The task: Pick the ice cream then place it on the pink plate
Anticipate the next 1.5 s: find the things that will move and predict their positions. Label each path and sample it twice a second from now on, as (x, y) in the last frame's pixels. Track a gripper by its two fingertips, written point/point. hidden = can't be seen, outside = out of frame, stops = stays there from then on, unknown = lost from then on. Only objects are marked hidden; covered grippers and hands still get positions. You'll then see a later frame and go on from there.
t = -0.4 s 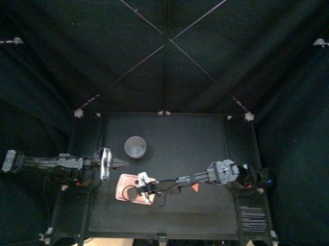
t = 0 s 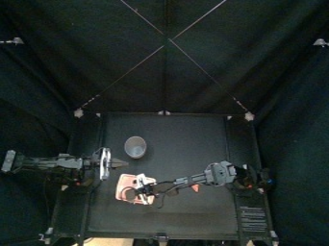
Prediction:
right gripper: (133, 188)/(136, 201) (139, 178)/(141, 192) (161, 161)/(161, 174) (190, 153)/(190, 166)

